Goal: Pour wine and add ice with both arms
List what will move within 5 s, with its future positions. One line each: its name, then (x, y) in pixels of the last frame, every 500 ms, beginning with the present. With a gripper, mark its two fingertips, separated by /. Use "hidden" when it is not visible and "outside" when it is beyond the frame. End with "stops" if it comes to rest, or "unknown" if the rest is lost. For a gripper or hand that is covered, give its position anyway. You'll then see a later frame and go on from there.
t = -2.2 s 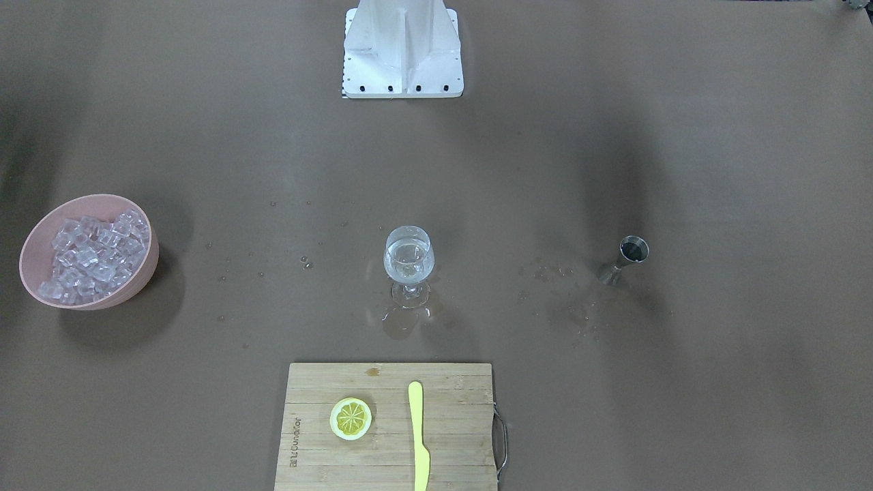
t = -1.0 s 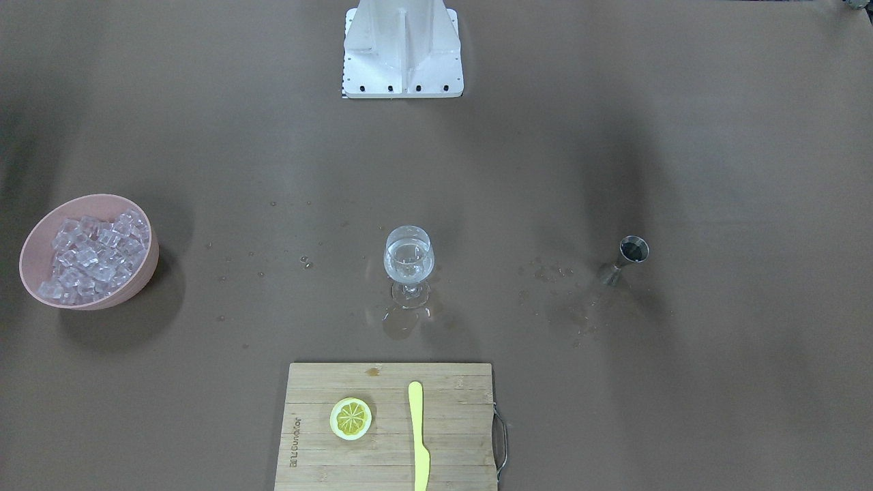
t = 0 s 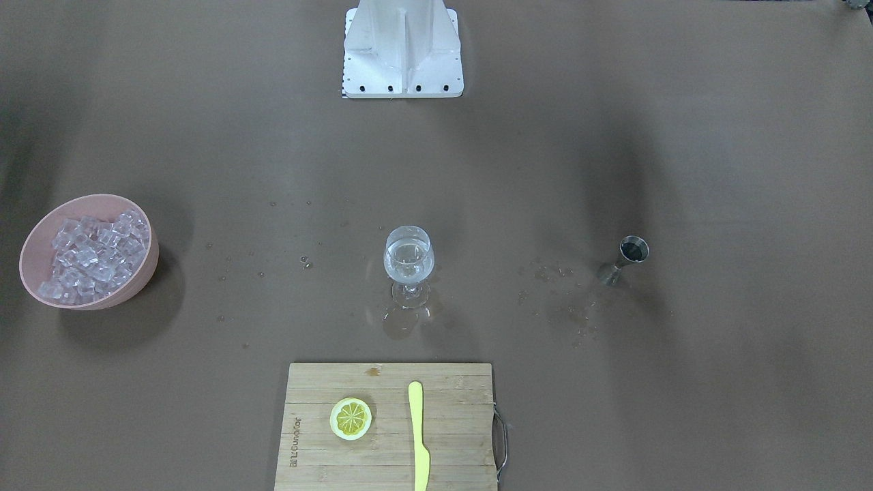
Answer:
robot's left gripper: outside outside outside outside outside outside/(835, 207) (758, 183)/(709, 188) (668, 149)/(619, 157) (624, 142)/(579, 155) (618, 160)/(577, 177) (612, 183)/(572, 201)

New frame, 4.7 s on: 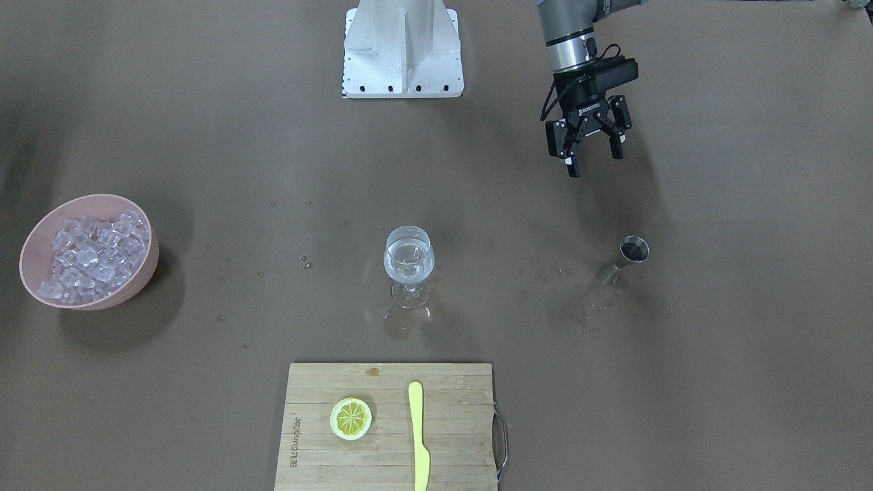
steel jigger: (623, 259) (623, 259) (623, 259) (623, 259) (623, 259) (623, 259) (623, 259) (623, 259) (624, 255) (626, 248) (627, 241)
robot's left gripper: (618, 168)/(578, 185) (611, 188)/(572, 206) (615, 203)/(576, 222) (628, 225)/(589, 247) (635, 238)/(598, 262) (640, 248)/(604, 273) (645, 255)/(611, 280) (648, 261)/(617, 284) (640, 271)/(625, 282) (637, 272)/(628, 278) (638, 261)/(628, 267)

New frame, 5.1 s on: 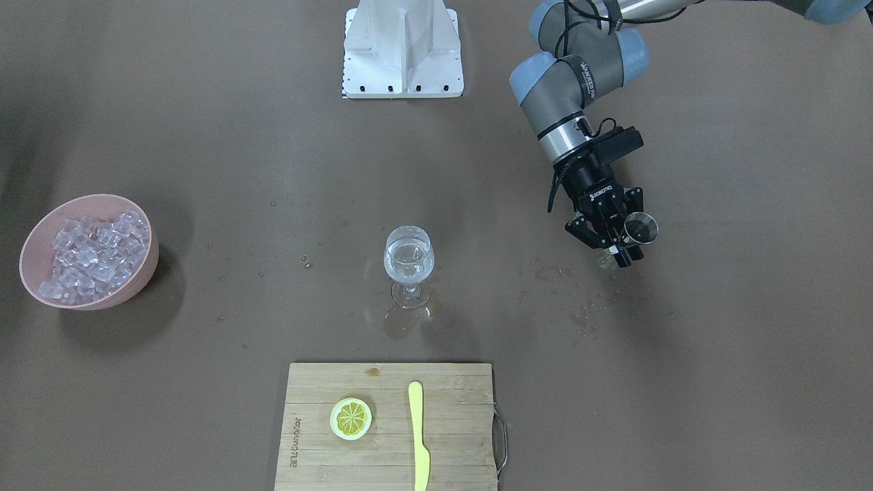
steel jigger: (628, 240) (613, 238) (582, 230) (543, 219) (507, 209) (484, 203) (461, 197) (442, 193) (442, 195) (444, 197) (452, 198)
robot's left gripper: (638, 261)/(627, 267) (620, 263)/(609, 267) (600, 257)/(587, 259) (567, 252)/(553, 252) (505, 239)/(490, 236) (475, 231)/(461, 227) (455, 227)/(442, 223) (452, 215)/(439, 212) (459, 213)/(447, 210) (464, 213)/(452, 210) (473, 212)/(462, 209)

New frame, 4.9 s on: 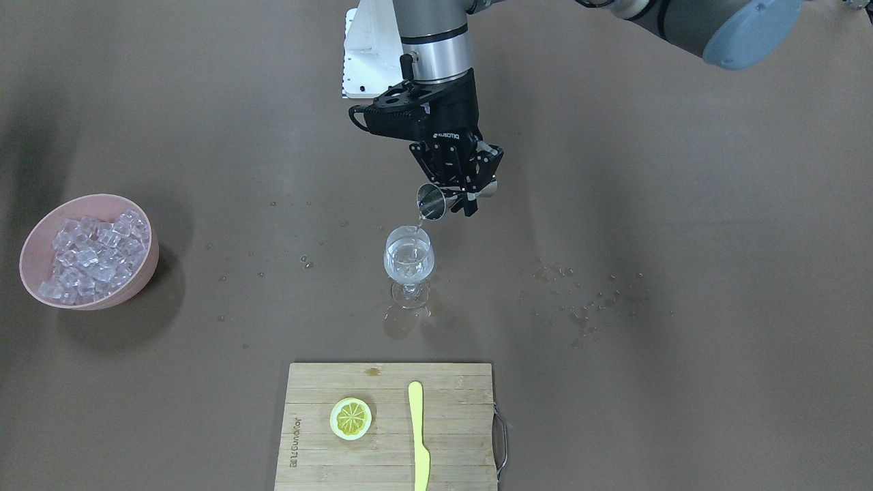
steel jigger: (452, 198) (453, 200) (455, 202) (458, 208) (462, 209) (496, 211) (533, 214) (593, 234) (653, 254) (695, 266) (675, 249)
robot's left gripper: (473, 212)/(462, 209) (476, 213)/(466, 210) (480, 214)/(471, 210) (478, 227)/(470, 223) (484, 228)/(476, 224) (487, 211)/(477, 209) (552, 224)/(536, 224) (645, 283)/(628, 284) (701, 291)/(687, 293) (643, 268)/(632, 270) (656, 255)/(645, 258)

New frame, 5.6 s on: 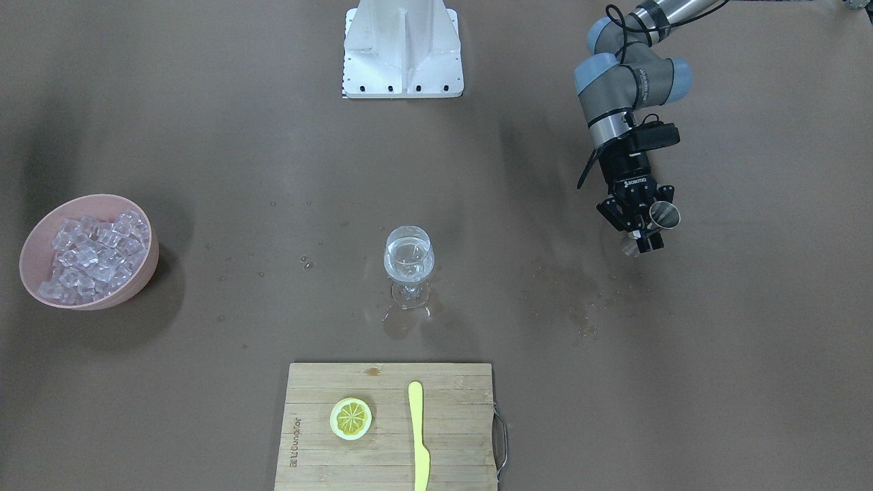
steel jigger: (651, 228) (637, 222) (624, 217) (619, 215) (618, 216) (615, 218) stops
robot's left gripper: (658, 250)/(647, 253) (650, 246)/(640, 248) (627, 236)/(616, 238) (626, 236)/(616, 238) (626, 236)/(616, 239) (624, 235)/(611, 238) (625, 234)/(609, 237) (634, 228)/(598, 235) (631, 220)/(587, 228) (624, 198)/(581, 202) (607, 174)/(564, 175)

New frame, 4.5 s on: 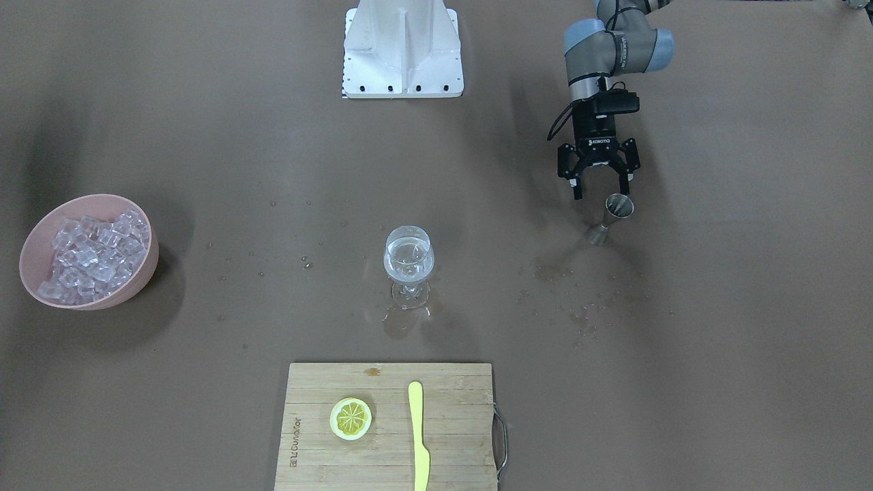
robot's left gripper: (624, 197)/(580, 201) (606, 173)/(563, 173) (593, 147)/(550, 143) (586, 108)/(538, 96) (620, 135)/(564, 127) (681, 180)/(615, 181) (776, 248)/(704, 255) (865, 272)/(786, 269) outside/(798, 270) stops
robot's right gripper: outside outside outside outside outside outside (35, 228)/outside (90, 232)/(27, 246) (114, 231)/(54, 250) (119, 241)/(64, 264) (115, 247)/(65, 268)

